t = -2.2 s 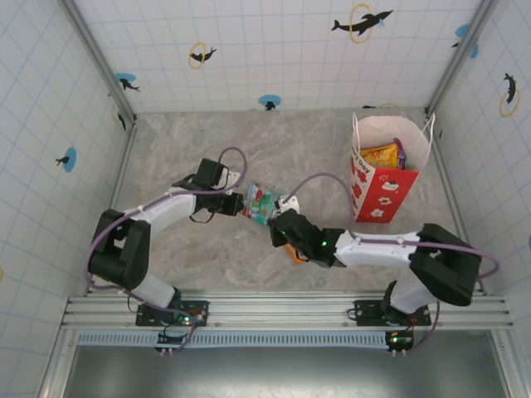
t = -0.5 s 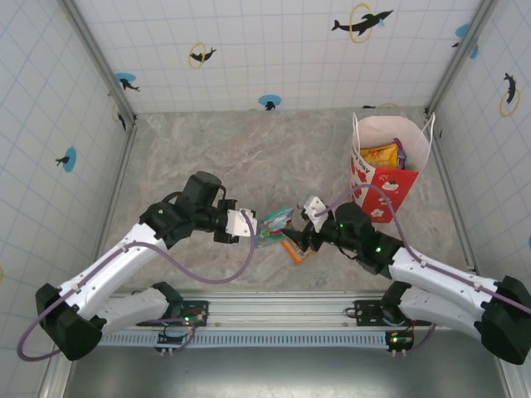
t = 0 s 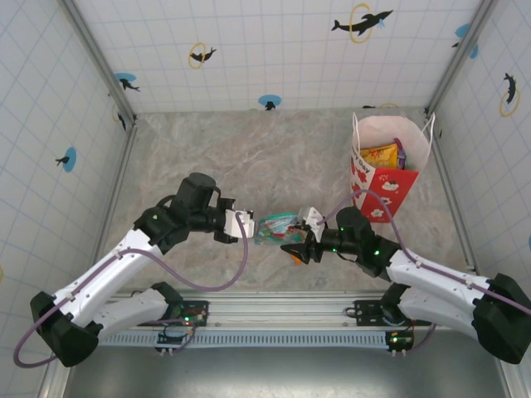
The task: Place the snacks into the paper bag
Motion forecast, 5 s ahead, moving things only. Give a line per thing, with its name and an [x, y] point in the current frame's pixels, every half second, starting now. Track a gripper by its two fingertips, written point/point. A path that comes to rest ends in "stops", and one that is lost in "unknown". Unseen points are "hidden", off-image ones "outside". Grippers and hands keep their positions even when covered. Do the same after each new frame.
teal candy bag: [278, 229] [281, 227] [288, 210] [299, 184] [337, 132] [397, 101] [404, 87] [408, 106] [394, 139] [383, 150] [378, 157]
robot's left gripper: [257, 222]/[257, 222] [259, 217]/[259, 217] [258, 191]/[263, 210] [243, 170]/[265, 192] [249, 170]/[273, 184] [253, 169]/[276, 183] [254, 171]/[277, 185] [256, 171]/[279, 185] [257, 173]/[280, 187] stops
robot's right gripper: [281, 246]/[289, 226] [286, 236]/[289, 228] [295, 229]/[297, 226] [308, 196]/[311, 194] [339, 141]/[343, 139] [396, 113]/[401, 114] [402, 100]/[405, 101] [413, 108]/[416, 109] [395, 146]/[398, 147] [383, 153]/[387, 154] [386, 139]/[401, 141]

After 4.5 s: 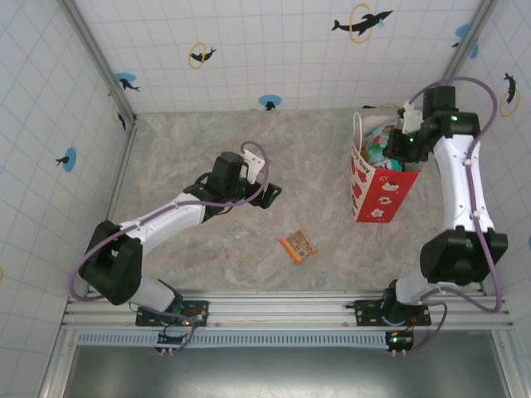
orange snack packet: [298, 246] [298, 246] [298, 246] [298, 246] [298, 246] [298, 246] [300, 247] [303, 247] [306, 248] stops
robot's left gripper: [258, 177]/[280, 190] [258, 175]/[280, 189] [264, 179]/[282, 191] [262, 216]/[279, 221] [270, 225]/[283, 228] [277, 233]/[288, 236] [282, 239]/[291, 241] [284, 246]/[292, 247] [287, 248]/[295, 249] stops
robot's right gripper: [384, 153]/[387, 154] [386, 140]/[400, 141] [370, 135]/[385, 135] [331, 200]/[342, 198] [310, 242]/[320, 241] [316, 257]/[325, 260] [318, 260]/[326, 264] [316, 257]/[324, 261] [315, 254]/[321, 258] [315, 254]/[319, 257] [319, 256]/[319, 256]

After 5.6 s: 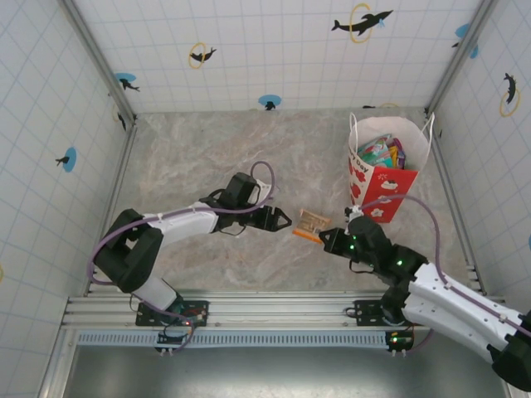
orange snack packet: [311, 226] [344, 160] [382, 115] [395, 125] [387, 143] [379, 154] [371, 158] stops
robot's left gripper: [275, 220]/[290, 223] [270, 217]/[285, 221] [274, 212]/[289, 216] [275, 211]/[289, 216] [275, 211]/[289, 215] [278, 204]/[292, 209] [300, 167]/[311, 174] [332, 148]/[341, 158] [344, 141]/[353, 149] [360, 136]/[366, 140] [363, 136]/[363, 136]
robot's right gripper: [321, 234]/[321, 234] [343, 172]/[343, 172] [397, 120]/[397, 120] [401, 136]/[401, 136] [391, 145]/[391, 145] [398, 142]/[407, 146] [415, 123]/[426, 128] [407, 128]/[417, 133] [404, 131]/[413, 136] [404, 131]/[414, 136] [424, 119]/[438, 125]

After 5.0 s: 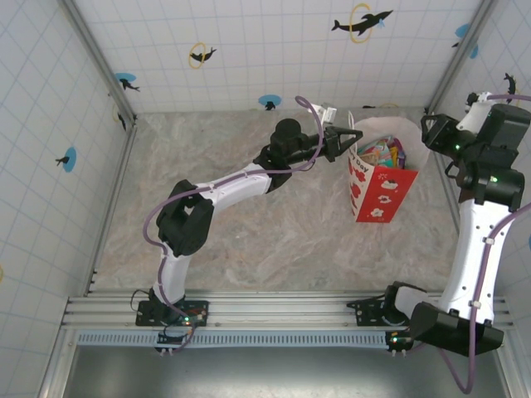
teal candy bag: [378, 158] [378, 158] [373, 158] [350, 159] [313, 163] [296, 165] [292, 165] [288, 166] [286, 167] stops
orange snack packet: [371, 158] [371, 158] [364, 160] [339, 164] [302, 168] [285, 170] [281, 171] [277, 171] [274, 172] stops
red and white paper bag: [386, 168] [386, 168] [380, 168] [355, 169] [316, 172] [298, 174] [294, 174] [290, 175] [287, 176] stops
robot's left gripper: [363, 136]/[363, 136] [363, 136]/[363, 136] [359, 138]/[359, 138] [322, 138]/[322, 139] [278, 142]/[278, 142] [267, 146]/[267, 146] [262, 147]/[263, 148] [260, 148]/[260, 148] [256, 145]/[259, 147] [231, 146]/[256, 158] [191, 173]/[219, 174]
robot's right gripper: [424, 119]/[438, 125] [423, 125]/[437, 132] [428, 127]/[428, 127] [380, 128]/[380, 128] [325, 134]/[326, 134] [310, 136]/[310, 136] [308, 136]/[308, 136] [306, 136]/[306, 136] [312, 138]/[312, 138] [328, 142]/[343, 140] [357, 169]/[373, 170]

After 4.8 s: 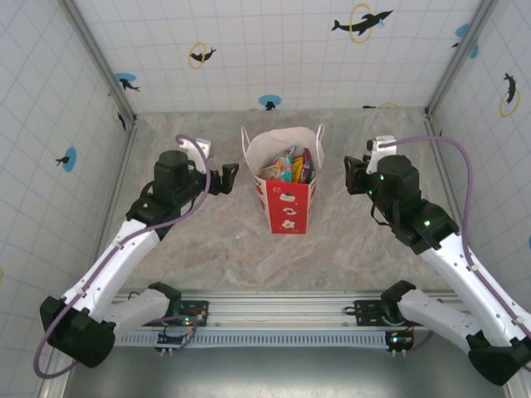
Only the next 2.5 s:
robot's left gripper: [208, 158]/[237, 166] [171, 194]/[200, 189] [154, 216]/[182, 206] [148, 210]/[177, 200] [149, 208]/[177, 200] [152, 210]/[180, 202]
robot's right gripper: [346, 158]/[362, 158] [366, 185]/[382, 187] [367, 200]/[396, 206] [371, 208]/[400, 214] [370, 202]/[399, 206] [370, 202]/[400, 207]

